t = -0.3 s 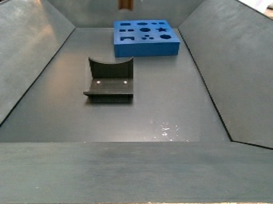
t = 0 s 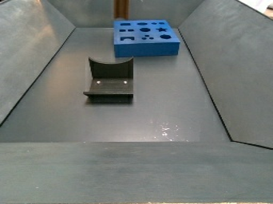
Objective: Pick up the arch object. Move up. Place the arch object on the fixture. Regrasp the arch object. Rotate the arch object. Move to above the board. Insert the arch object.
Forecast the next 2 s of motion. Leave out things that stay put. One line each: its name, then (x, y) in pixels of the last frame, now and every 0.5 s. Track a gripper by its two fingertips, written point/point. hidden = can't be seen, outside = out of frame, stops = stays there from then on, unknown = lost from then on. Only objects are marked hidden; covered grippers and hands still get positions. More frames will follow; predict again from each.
brown arch peg: (122, 9) (122, 13) (124, 15) (127, 18) (128, 20)
gripper: outside outside outside (121, 3)/(133, 4) (124, 7)/(135, 7)

